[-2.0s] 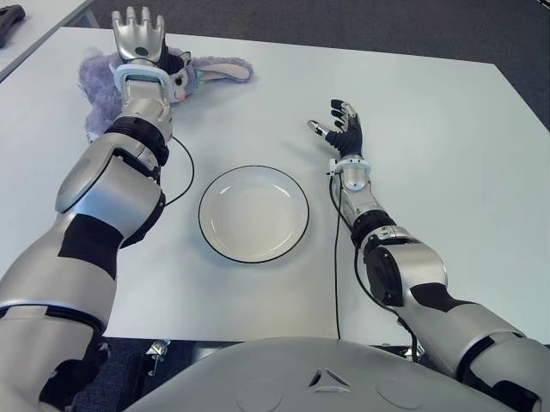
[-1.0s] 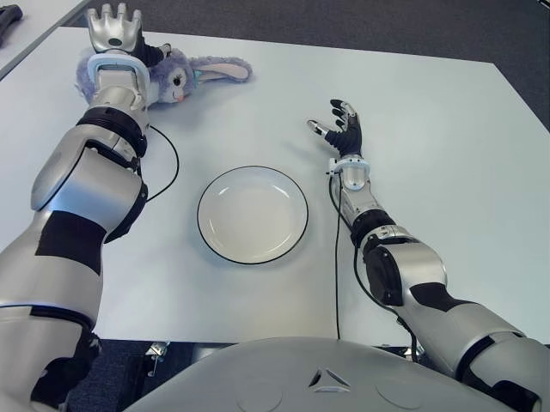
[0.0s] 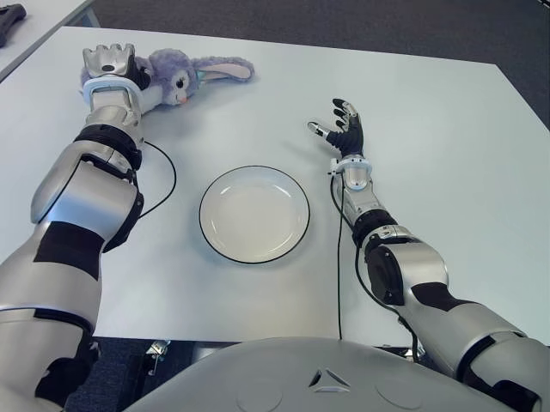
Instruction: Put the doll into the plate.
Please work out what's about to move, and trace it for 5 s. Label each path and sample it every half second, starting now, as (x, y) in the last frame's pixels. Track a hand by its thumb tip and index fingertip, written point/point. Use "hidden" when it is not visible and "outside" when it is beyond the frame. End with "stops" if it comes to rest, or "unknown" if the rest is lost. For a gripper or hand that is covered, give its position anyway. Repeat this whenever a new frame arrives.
purple plush rabbit: (145, 85) (147, 88) (161, 90) (183, 94) (203, 105) (222, 116) (231, 122) (227, 118) (226, 116) (225, 113) (224, 106)
left robot hand: (148, 73)/(130, 45) (144, 72)/(126, 47) (159, 73)/(146, 52) (185, 74)/(175, 52) (207, 87)/(204, 71) (228, 101)/(233, 90) (241, 119)/(248, 112) (238, 137)/(245, 129) (234, 146)/(240, 137) (231, 147)/(234, 133) (245, 140)/(237, 108)

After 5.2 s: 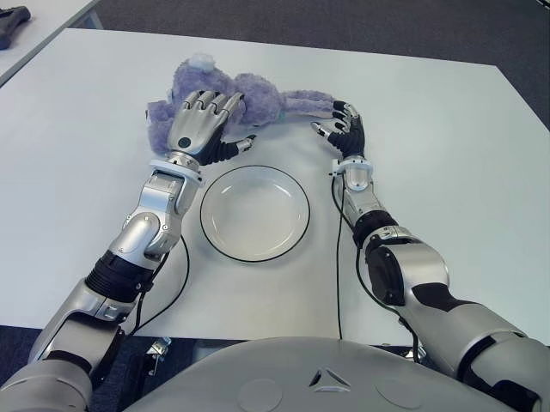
purple plush rabbit: (223, 102) (223, 100) (223, 100) (223, 99) (223, 98) (223, 96) (223, 96) (223, 96) (229, 97) (240, 100) (255, 103)
left robot hand: (254, 136)/(242, 94) (272, 135)/(260, 88) (280, 139)/(271, 90) (264, 127)/(255, 76) (233, 103)/(219, 53) (201, 80)/(184, 30) (196, 77)/(179, 32) (197, 79)/(181, 41) (206, 83)/(191, 52) (218, 88)/(206, 60) (232, 95)/(220, 68)

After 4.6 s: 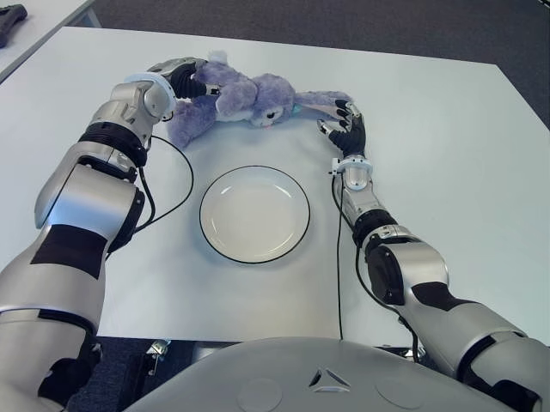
purple plush rabbit: (242, 100) (258, 104) (269, 106) (271, 107) (269, 108) (266, 106) (263, 102) (256, 98) (247, 95) (240, 93) (233, 91)
left robot hand: (220, 89)/(209, 62) (236, 96)/(222, 70) (244, 100)/(231, 77) (242, 100)/(230, 82) (238, 100)/(226, 83) (232, 98)/(220, 84) (226, 96)/(214, 84) (217, 93)/(206, 83) (208, 88)/(196, 78) (200, 83)/(187, 70) (192, 77)/(177, 62)

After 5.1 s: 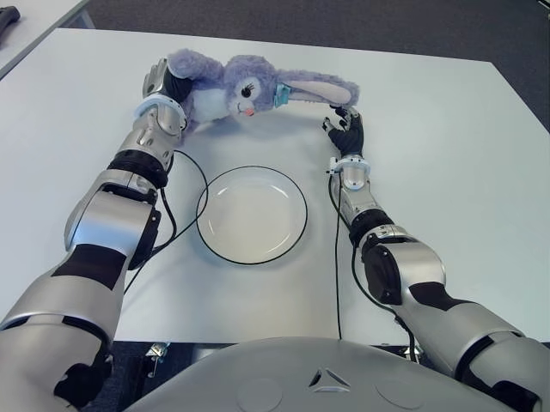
purple plush rabbit: (231, 90) (230, 82) (236, 73) (244, 72) (250, 78) (255, 89) (258, 108) (263, 127) (267, 139) (272, 151) (277, 161)
left robot hand: (191, 76)/(175, 60) (190, 64)/(173, 45) (195, 50)/(178, 27) (202, 43)/(184, 16) (209, 43)/(192, 11) (214, 50)/(201, 14) (217, 68)/(215, 30) (220, 87)/(229, 51) (220, 104)/(227, 70) (223, 120)/(224, 89) (226, 135)/(221, 105)

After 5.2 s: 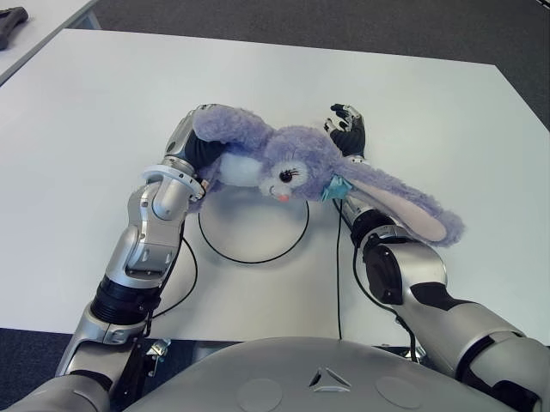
purple plush rabbit: (278, 161) (280, 167) (282, 174) (284, 185) (285, 192) (287, 201) (288, 209) (287, 212) stops
white plate with black rim: (254, 214) (255, 215) (256, 219) (257, 223) stops
left robot hand: (227, 137)/(222, 107) (229, 146)/(223, 116) (231, 154)/(234, 123) (232, 167)/(235, 131) (233, 173)/(236, 138) (237, 181)/(241, 146) (241, 187)/(244, 153) (248, 187)/(243, 157) (247, 188)/(241, 158) (241, 189)/(235, 159) (233, 187)/(229, 147)

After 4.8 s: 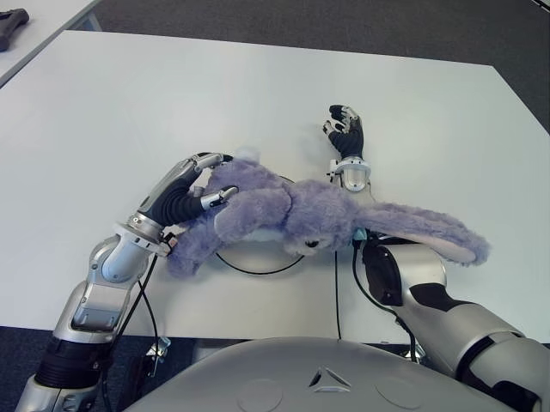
purple plush rabbit: (284, 214) (282, 211) (280, 207) (280, 205) (280, 205) (280, 205) (280, 205) (280, 205) (281, 203) (281, 200) (282, 197)
left robot hand: (237, 189)/(233, 158) (228, 184)/(225, 135) (219, 171)/(219, 119) (210, 171)/(210, 115) (198, 164)/(199, 106) (192, 143)/(191, 90) (187, 120)/(182, 74) (185, 99)/(176, 60) (195, 93)/(184, 64) (202, 90)/(188, 74) (196, 98)/(182, 89)

